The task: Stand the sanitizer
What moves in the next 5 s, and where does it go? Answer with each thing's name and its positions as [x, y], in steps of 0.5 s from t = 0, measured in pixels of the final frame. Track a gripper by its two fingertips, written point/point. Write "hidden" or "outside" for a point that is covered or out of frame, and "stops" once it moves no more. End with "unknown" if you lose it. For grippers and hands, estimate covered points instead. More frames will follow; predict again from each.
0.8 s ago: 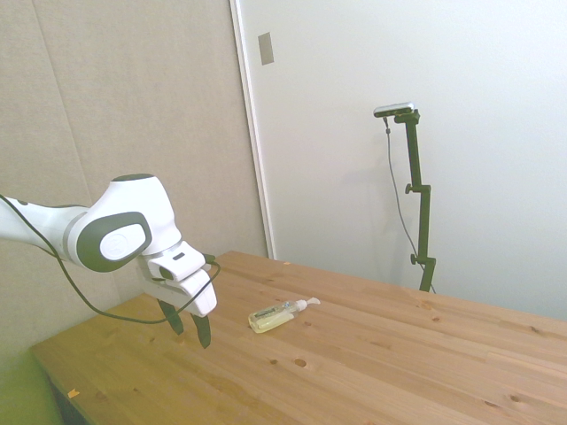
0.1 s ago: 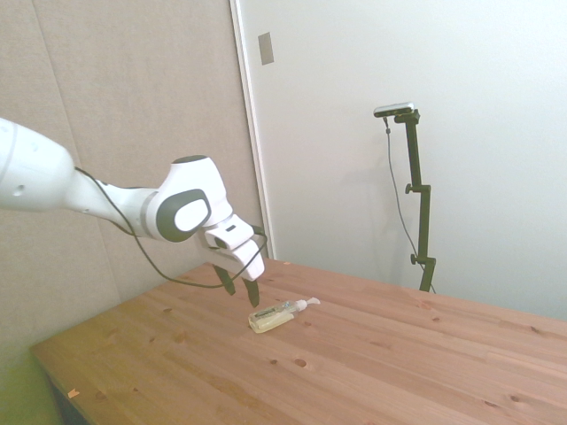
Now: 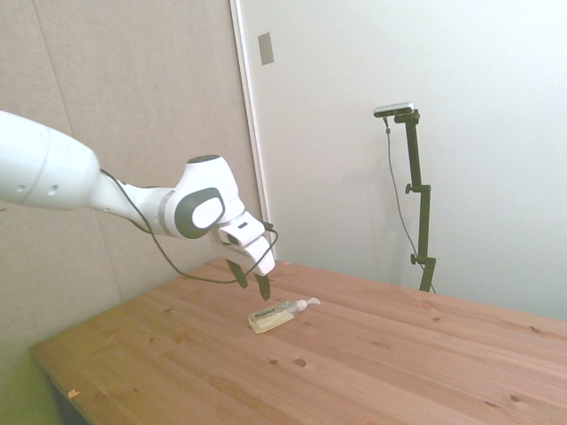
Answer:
clear sanitizer pump bottle: [279, 315] [279, 315] [279, 315] [279, 315] [279, 315] [284, 305] [290, 291] [294, 280] [290, 275] [285, 278] [281, 281]
gripper: [269, 295]/[249, 284] [304, 290]/[288, 278] [311, 301]/[296, 289] [315, 307]/[300, 295] [313, 306]/[303, 297] [310, 303]/[306, 300] [307, 273]/[306, 273] [306, 246]/[305, 246] [291, 245]/[291, 245] [286, 252]/[286, 252] [283, 255]/[278, 251]

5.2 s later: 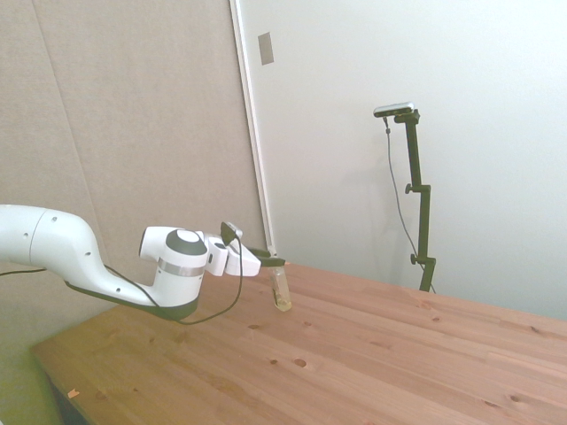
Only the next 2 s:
gripper: [281, 263]/[274, 257] [281, 271]/[270, 261] [272, 274]/[260, 264] [254, 285]/[239, 274] [224, 302]/[203, 295]

